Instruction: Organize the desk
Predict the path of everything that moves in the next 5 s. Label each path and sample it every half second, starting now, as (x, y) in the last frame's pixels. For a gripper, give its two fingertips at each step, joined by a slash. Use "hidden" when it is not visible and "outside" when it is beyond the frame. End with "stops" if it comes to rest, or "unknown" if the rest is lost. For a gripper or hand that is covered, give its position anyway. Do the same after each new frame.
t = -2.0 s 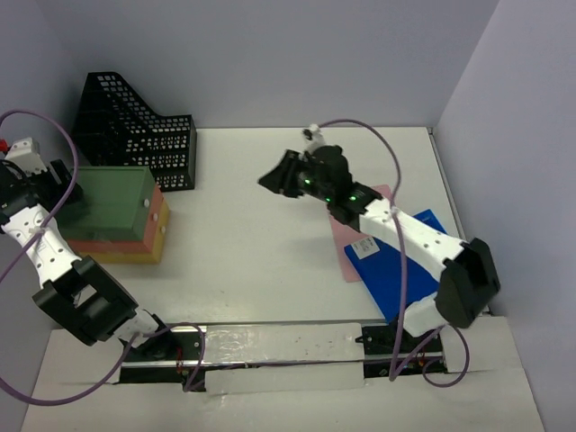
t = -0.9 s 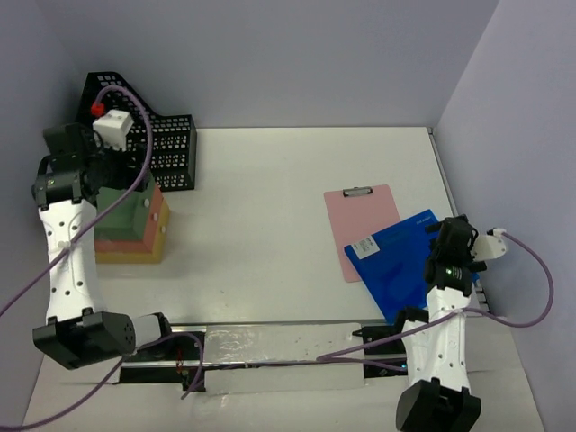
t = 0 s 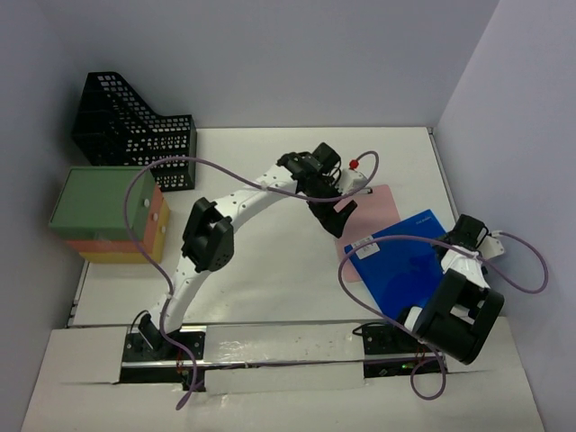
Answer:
robot's left gripper: (327, 218)/(340, 235) (340, 231)/(356, 243) (347, 246)/(359, 257) (330, 234)/(344, 245) (267, 188)/(286, 194) (256, 184)/(275, 190) stops
robot's right gripper: (438, 251)/(450, 277) (422, 234)/(436, 257) (403, 226)/(421, 244) (387, 225)/(407, 238) (351, 235)/(375, 220) (347, 265)/(356, 245) (341, 257)/(351, 239) (347, 256)/(357, 239) (352, 255)/(359, 240) (358, 253)/(362, 243) (360, 250)/(363, 241)

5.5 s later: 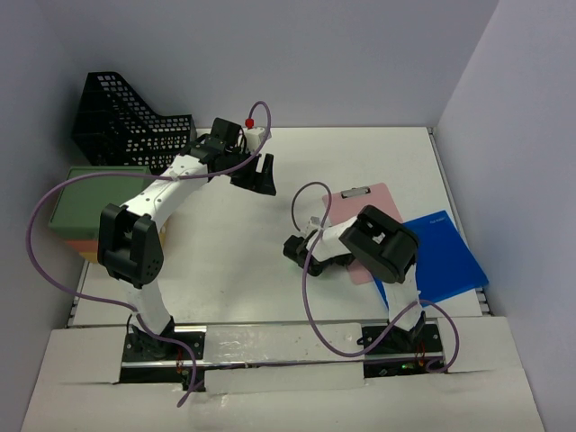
blue folder: (420, 259) (405, 249) (389, 238) (373, 231) (356, 226) (340, 221) (313, 193) (274, 137) (240, 90) (229, 109) (246, 121)
robot's left gripper: (258, 187)/(276, 193) (257, 188)/(275, 194) (263, 192)/(276, 204) (280, 181)/(283, 214) (309, 174)/(306, 208) (324, 191)/(320, 216) (324, 206)/(324, 206) (266, 122)/(266, 122) (223, 98)/(223, 98) (217, 116)/(217, 116) (229, 132)/(241, 128)
robot's right gripper: (364, 245)/(366, 239) (365, 241)/(365, 241) (353, 219)/(353, 219) (335, 196)/(335, 196) (326, 201)/(326, 201) (322, 204)/(322, 204) (332, 187)/(349, 169) (330, 150)/(367, 137) (227, 176)/(259, 159) (227, 148)/(248, 142) (247, 161)/(251, 159)

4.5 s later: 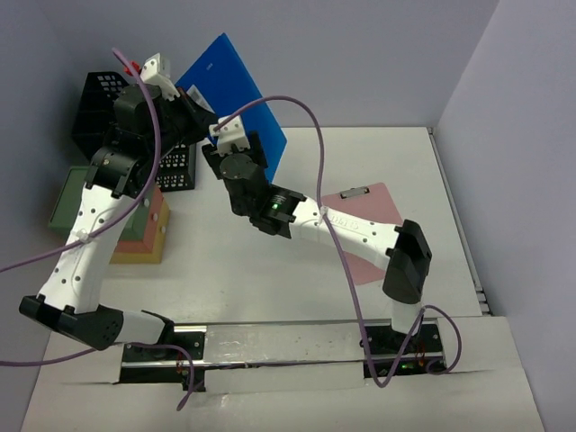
blue folder: (231, 111) (242, 119) (250, 128) (202, 104) (166, 100) (168, 107) (189, 120) (201, 131) (186, 134) (162, 122) (141, 114)
robot's left gripper: (217, 115)/(217, 115) (230, 129)/(238, 127) (199, 135)/(223, 163) (189, 156)/(214, 188) (184, 220)/(209, 245) (164, 128)/(195, 163) (155, 58)/(181, 104) (168, 79)/(185, 122) (182, 125)/(182, 126) (169, 117)/(169, 117) (117, 103)/(117, 103)
robot's right gripper: (225, 148)/(250, 141) (245, 160)/(249, 158) (279, 167)/(281, 166) (244, 140)/(246, 137) (184, 109)/(185, 107) (188, 137)/(190, 135) (215, 133)/(217, 130) (225, 145)/(226, 142) (224, 148)/(224, 144) (208, 146)/(217, 124) (222, 167)/(235, 149)

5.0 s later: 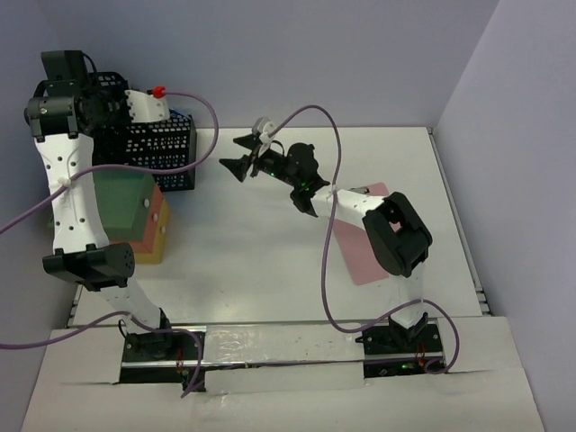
blue folder: (142, 114) (132, 111) (131, 98) (132, 118) (130, 124) (124, 132) (125, 135) (126, 141) (128, 147) stops
robot's left gripper: (124, 101)/(124, 101) (115, 111)/(115, 111) (113, 91)/(113, 91) (116, 115)/(116, 115) (116, 120)/(116, 120) (116, 122)/(116, 122) (121, 129)/(121, 129) (126, 137)/(126, 137) (132, 141)/(132, 141) (124, 111)/(128, 144) (106, 81)/(134, 118)
robot's right gripper: (219, 159)/(232, 140) (222, 176)/(235, 159) (215, 191)/(227, 172) (212, 198)/(223, 179) (212, 208)/(223, 189) (208, 213)/(218, 194) (206, 219)/(216, 200) (186, 187)/(198, 170) (190, 189)/(202, 172) (203, 199)/(217, 184) (292, 159)/(313, 158)

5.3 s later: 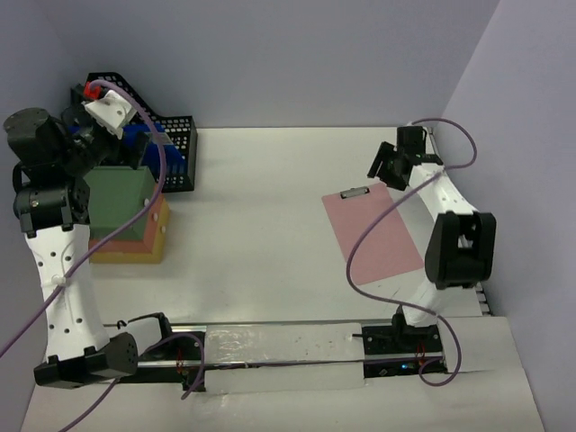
robot's left gripper: (118, 104)/(154, 132) (149, 148)/(177, 168) (155, 150)/(181, 171) (155, 151)/(181, 171) (156, 153)/(181, 173) (159, 151)/(184, 170) (160, 153)/(184, 173) (159, 151)/(184, 170) (161, 151)/(185, 171) (186, 160)/(205, 181) (279, 181)/(291, 198)
robot's right gripper: (370, 176)/(387, 184) (360, 169)/(376, 177) (361, 187)/(374, 190) (368, 188)/(375, 188) (363, 189)/(368, 189) (360, 195)/(369, 194) (363, 194)/(372, 192) (361, 194)/(366, 193) (363, 195)/(363, 195) (363, 192)/(363, 192) (355, 192)/(355, 192)

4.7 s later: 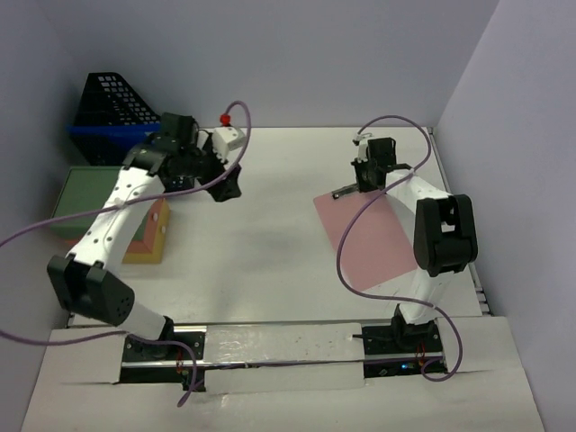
pink clipboard: (368, 237) (357, 237) (354, 236) (353, 230) (265, 107) (206, 64) (215, 92) (222, 109) (224, 118) (220, 126) (211, 150)
robot's left gripper: (228, 174)/(242, 194) (310, 184)/(321, 199) (318, 197)/(328, 210) (324, 212)/(324, 212) (272, 106)/(272, 106) (175, 79)/(175, 79) (194, 110)/(194, 110) (203, 123)/(203, 123) (204, 142)/(221, 135) (162, 129)/(192, 163) (179, 123)/(187, 165)
robot's right gripper: (360, 186)/(360, 186) (349, 187)/(349, 187) (348, 186)/(348, 186) (346, 182)/(348, 182) (364, 147)/(378, 146) (263, 171)/(282, 156) (220, 146)/(239, 128) (229, 136)/(229, 136) (242, 140)/(242, 140) (246, 149)/(246, 149) (234, 169)/(234, 169)

